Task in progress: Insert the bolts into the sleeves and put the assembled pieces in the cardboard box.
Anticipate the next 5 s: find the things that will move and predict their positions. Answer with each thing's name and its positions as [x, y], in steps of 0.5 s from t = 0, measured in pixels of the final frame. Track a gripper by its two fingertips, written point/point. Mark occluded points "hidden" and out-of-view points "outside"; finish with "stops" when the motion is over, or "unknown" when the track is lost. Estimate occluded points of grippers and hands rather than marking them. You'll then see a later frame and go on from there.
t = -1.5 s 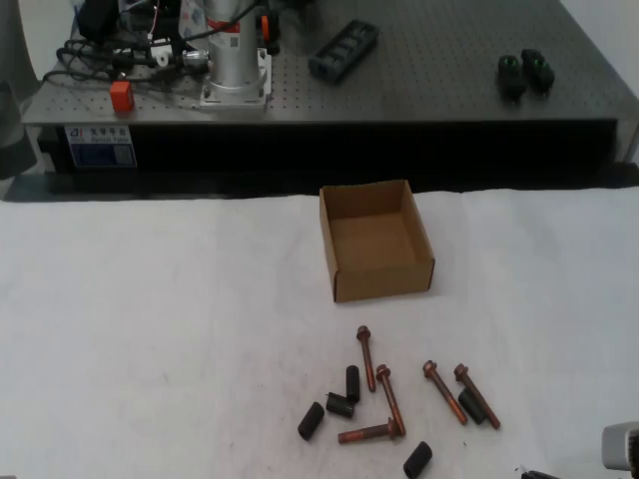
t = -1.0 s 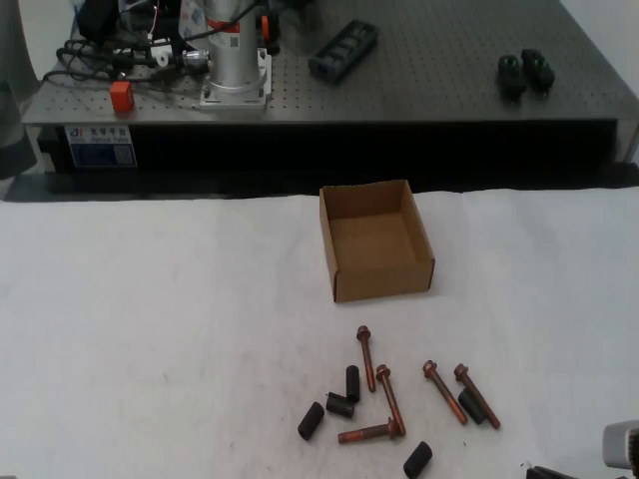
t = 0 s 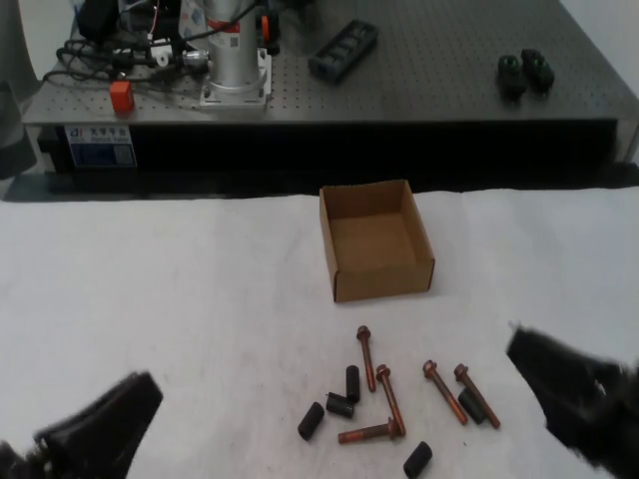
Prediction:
copper bolt: [477, 396] [477, 396] [477, 396] [477, 396] [478, 388] [479, 353] [489, 363] [498, 372] [463, 279] [422, 191] [404, 227]
black sleeve: [310, 420] [310, 420] [310, 420] [310, 420] [310, 420] [310, 420] [310, 420] [310, 420] [339, 361] [370, 303] [378, 309]
left gripper: [143, 379]/[154, 391] [189, 368]/[197, 380] [235, 356]/[241, 368] [272, 347]/[276, 359] [278, 347]/[282, 359] [301, 353]/[310, 362] [301, 387]/[312, 391] [300, 421]/[313, 420] [336, 366]/[347, 371] [373, 305]/[382, 316] [381, 310]/[389, 322]
right gripper: [511, 349]/[521, 333] [489, 359]/[505, 348] [466, 369]/[489, 363] [447, 382]/[478, 378] [463, 383]/[478, 377] [471, 350]/[485, 344] [480, 358]/[494, 353] [488, 367]/[502, 361] [455, 272]/[467, 263] [417, 184]/[427, 171] [399, 219]/[408, 206]

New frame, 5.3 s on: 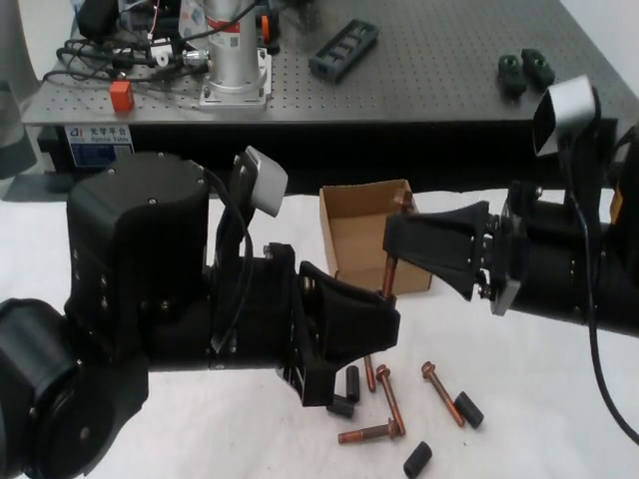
copper bolt: [393, 249] [398, 200] [403, 151] [404, 238] [410, 255] [410, 255] [410, 255] [410, 255] [410, 255] hidden hidden
black sleeve: [383, 312] hidden hidden hidden [409, 250] [409, 250] [409, 250] [409, 250] [409, 250] hidden hidden
left gripper: [385, 313]/[393, 325] [391, 225]/[402, 234] [397, 136]/[411, 143] [396, 236]/[410, 238] [376, 207]/[407, 203] [325, 177]/[350, 183] [294, 253]/[318, 263] [305, 338]/[328, 347] [333, 398]/[351, 410] [363, 423]/[363, 449] [371, 418]/[375, 441]
right gripper: [388, 239]/[396, 228] [443, 259]/[449, 245] [497, 278]/[502, 263] [530, 338]/[536, 324] [496, 389]/[523, 390] [471, 427]/[497, 418] [468, 430]/[491, 419] [487, 424]/[502, 414] [504, 448]/[516, 436] stops

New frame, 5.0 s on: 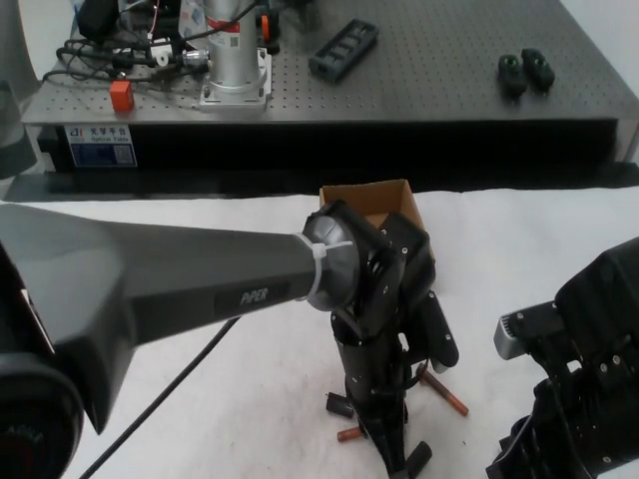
copper bolt: [368, 429] [364, 431] [373, 349] [382, 266] [388, 252] [394, 255] [399, 258] [399, 261] [400, 275] [409, 226] [400, 217]
black sleeve: hidden hidden hidden [418, 428] [412, 409] [405, 386] [397, 363] [395, 345] [397, 322] [408, 236] [399, 206]
left gripper: [371, 418]/[375, 441] [366, 424]/[369, 440] [375, 334]/[379, 348] [383, 244]/[388, 255] [390, 228]/[396, 238] [396, 230]/[402, 241] [403, 233]/[409, 243] [404, 235]/[410, 246] [406, 248]/[412, 260] [397, 262]/[403, 275] [379, 301]/[383, 314]
right gripper: [504, 449]/[516, 437] [504, 449]/[516, 437] [458, 451]/[469, 437] [413, 453]/[421, 437] [396, 434]/[404, 418] [387, 410]/[396, 395] [378, 386]/[387, 371] [374, 367]/[383, 352] [376, 341]/[385, 327] [392, 249]/[402, 235] [390, 214]/[404, 205]

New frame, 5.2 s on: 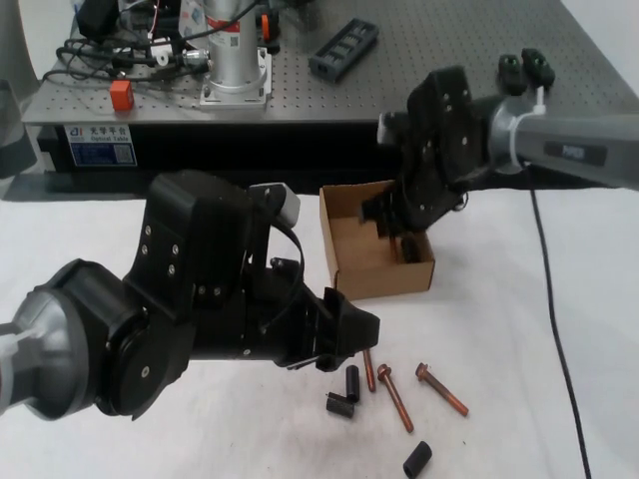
copper bolt: [391, 235] [387, 249] [387, 249] [387, 249] [387, 249] hidden hidden hidden [387, 249] stops
copper bolt: [441, 389] [441, 389] [441, 390] [448, 386] [485, 368] [525, 392] [564, 416] [479, 289] [443, 266] [435, 278] [435, 280]
black sleeve: [389, 222] [386, 243] [386, 243] [386, 243] [386, 243] hidden hidden hidden [386, 243] stops
black sleeve: [417, 460] [417, 460] [417, 460] [417, 460] [417, 460] [417, 460] [417, 460] hidden [426, 353] stops
left gripper: [370, 323]/[374, 336] [369, 323]/[373, 336] [366, 319]/[370, 332] [361, 334]/[362, 350] [347, 400]/[336, 424] [377, 431]/[381, 446] [406, 463]/[425, 469] [410, 361]/[422, 374] [425, 356]/[435, 369] stops
right gripper: [382, 229]/[397, 223] [380, 199]/[407, 191] [429, 367]/[453, 356] [438, 392]/[456, 383] [477, 368]/[492, 361] [516, 390]/[531, 383] [554, 412]/[569, 406] [471, 282]/[480, 271] [436, 259]/[445, 245] [428, 269]/[437, 255] [428, 271]/[437, 257]

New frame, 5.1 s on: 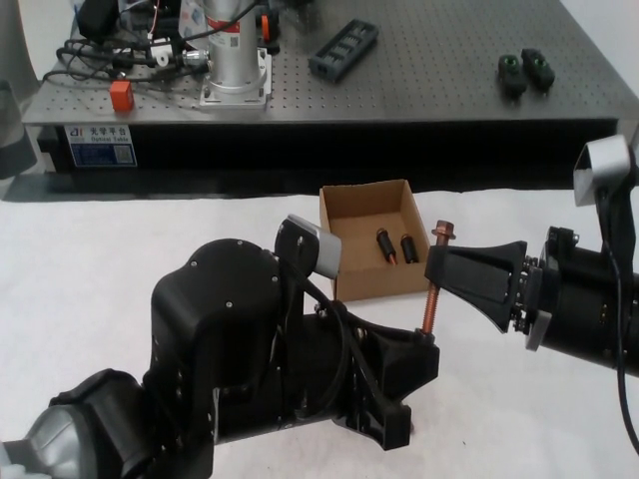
copper bolt: [435, 279] [435, 278] [435, 282] [428, 252] [406, 209] [383, 166] [386, 207] [370, 253] [358, 261] [347, 267] [347, 267]
copper bolt: [395, 398] [395, 398] [395, 398] [395, 398] [395, 398] [395, 398] [395, 398] [395, 398] [395, 398] [405, 389] [452, 345]
black sleeve: [422, 349] [423, 348] [427, 340] [420, 298] hidden hidden hidden [370, 252] [358, 261] [347, 267] [347, 267]
left gripper: [423, 351]/[433, 364] [424, 351]/[434, 364] [428, 342]/[438, 355] [418, 297]/[427, 310] [399, 232]/[411, 243] [379, 166]/[394, 176] [379, 210]/[393, 214] [349, 236]/[385, 235] [287, 254]/[315, 259] [249, 287]/[272, 295] [313, 374]/[336, 378]
right gripper: [428, 270]/[437, 256] [428, 269]/[437, 255] [428, 273]/[437, 259] [425, 293]/[432, 274] [477, 246]/[488, 225] [529, 200]/[544, 175] [525, 216]/[540, 192] [496, 331]/[501, 316] [437, 375]/[450, 363] [399, 398]/[418, 389] [444, 342]/[459, 335]

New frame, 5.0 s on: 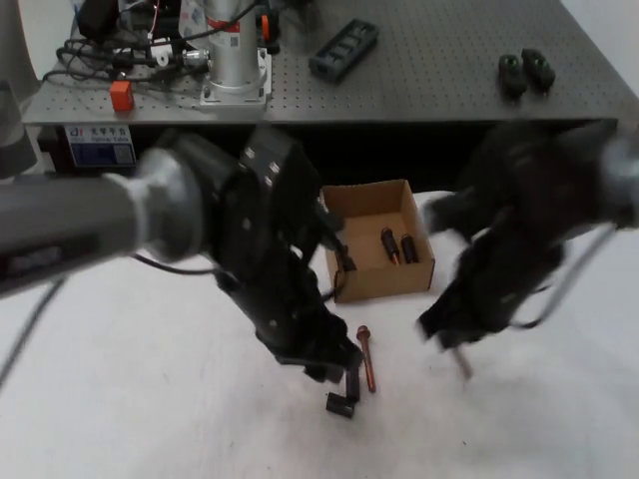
copper bolt: [452, 345] [522, 362] [533, 384] [531, 380] [501, 285] [448, 159] [413, 178] [404, 204] [379, 243] [369, 223] [371, 237]
black sleeve: [352, 383] [351, 383] [349, 384] [349, 385] [368, 340] [395, 269] [395, 259] [399, 269] [380, 239] [371, 213] [373, 229]
left gripper: [313, 374]/[336, 378] [338, 363]/[365, 372] [338, 376]/[366, 385] [338, 388]/[360, 394] [362, 343]/[376, 350] [393, 268]/[405, 282] [396, 261]/[405, 275] [400, 271]/[410, 285] [383, 236]/[393, 248] [369, 213]/[381, 222] [365, 235]/[379, 238]
right gripper: [444, 342]/[459, 335] [512, 358]/[527, 352] [523, 379]/[538, 374] [521, 375]/[536, 370] [492, 283]/[505, 274] [439, 158]/[450, 142] [405, 168]/[415, 151] [396, 196]/[405, 179] [412, 201]/[422, 175] [485, 172]/[498, 143] [528, 174]/[542, 147]

